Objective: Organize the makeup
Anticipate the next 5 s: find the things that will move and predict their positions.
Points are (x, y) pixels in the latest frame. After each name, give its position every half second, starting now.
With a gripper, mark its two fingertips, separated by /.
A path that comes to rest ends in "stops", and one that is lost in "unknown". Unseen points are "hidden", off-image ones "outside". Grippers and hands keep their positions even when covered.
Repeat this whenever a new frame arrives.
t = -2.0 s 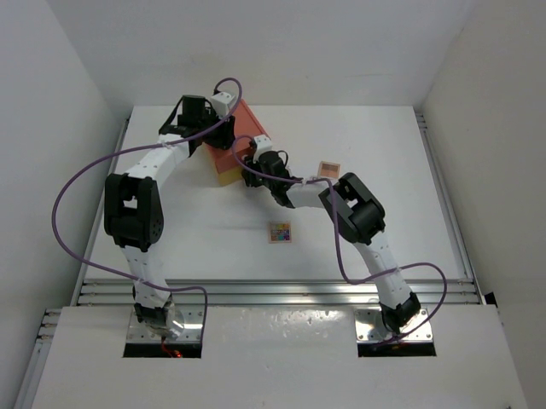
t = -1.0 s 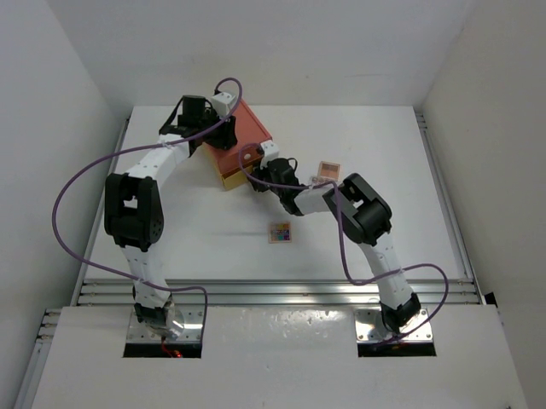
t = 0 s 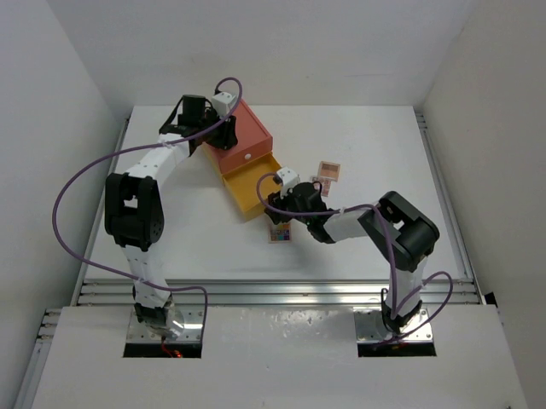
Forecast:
multicolored square eyeshadow palette: (280, 232) (280, 232) (280, 232) (280, 231) (279, 220) (270, 196) (258, 183) (258, 189) stops
peach square makeup palette: (328, 170) (328, 170) (328, 170) (328, 170) (328, 170) (328, 170) (328, 170) (328, 170) (328, 170) (328, 170) (320, 162)
robot's right gripper: (265, 210)/(276, 203) (270, 208)/(294, 197) (264, 227)/(291, 218) (269, 234)/(293, 227) (273, 234)/(292, 227) (247, 173)/(264, 162) (250, 185)/(265, 175) (254, 180)/(274, 168) (315, 155)/(341, 156) (320, 170)/(342, 173) (322, 171)/(339, 172)

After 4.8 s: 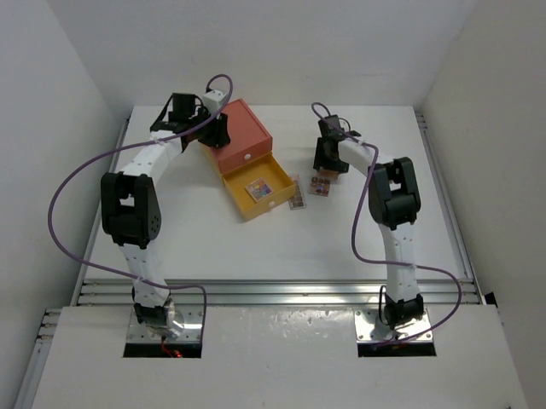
red-topped drawer box: (235, 139) (235, 139) (235, 139) (233, 139) (225, 139) stops
yellow drawer: (255, 183) (255, 183) (255, 183) (254, 183) (247, 184) stops
multicolored square eyeshadow palette: (258, 189) (258, 189) (258, 189) (257, 191) (250, 192) stops
peach square makeup palette: (328, 170) (307, 150) (257, 186) (252, 191) (245, 192) stops
clear palette with round pans: (319, 187) (319, 190) hidden (319, 190) (319, 190) (320, 190) (312, 174) (265, 173) (260, 182) stops
robot's left gripper: (220, 137)/(229, 141) (219, 136)/(228, 141) (218, 136)/(227, 140) (215, 136)/(224, 140) (198, 133)/(208, 137) stops
robot's right gripper: (322, 170)/(338, 172) (294, 149)/(312, 146) (247, 188)/(262, 180) (242, 174)/(265, 162) (306, 168)/(333, 168) (310, 191)/(333, 192) (308, 181)/(326, 180) (244, 171)/(260, 163) (240, 189)/(262, 178) (277, 167)/(304, 161) (289, 206)/(311, 201)

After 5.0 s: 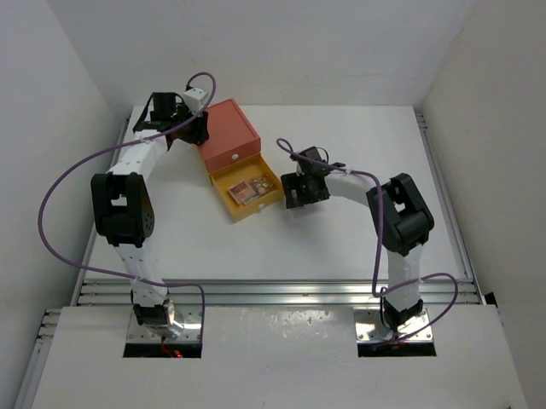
long brown eyeshadow palette: (295, 192) (298, 189) (299, 176) (275, 171) (256, 174) (252, 178) (252, 178) (252, 178) (250, 183) stops
robot's right gripper: (289, 206)/(311, 201) (294, 195)/(306, 192) (307, 188)/(321, 188) (253, 158)/(265, 165) (249, 175)/(259, 184) (235, 170)/(249, 178) (266, 183)/(267, 183) (274, 145)/(274, 145) (264, 164)/(264, 164) (265, 177)/(266, 176) (270, 209)/(270, 209)

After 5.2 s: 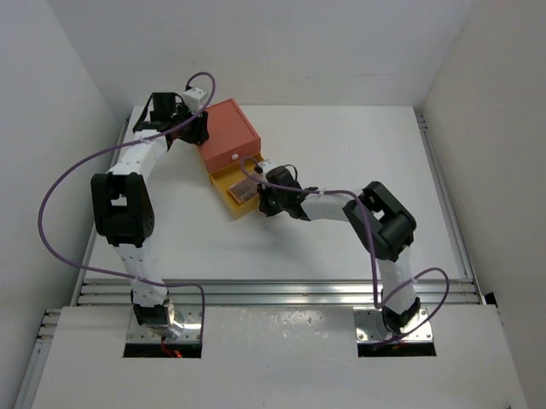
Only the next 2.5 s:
yellow drawer: (243, 181) (228, 160) (223, 148) stops
multicolored square eyeshadow palette: (247, 190) (234, 174) hidden hidden hidden hidden
peach square makeup palette: (241, 189) (229, 173) hidden hidden hidden hidden
clear palette with round pans: (261, 180) (247, 165) hidden hidden hidden hidden
long brown eyeshadow palette: (249, 185) (236, 169) hidden hidden hidden hidden
robot's left gripper: (199, 133)/(208, 137) (199, 133)/(208, 137) (199, 132)/(208, 137) (196, 133)/(207, 137) (145, 140)/(157, 139) (142, 154)/(154, 152)
robot's right gripper: (261, 208)/(261, 207) (243, 176)/(244, 176) (247, 172)/(247, 172) (318, 175)/(344, 173) (365, 198)/(395, 202) (366, 193)/(396, 198)

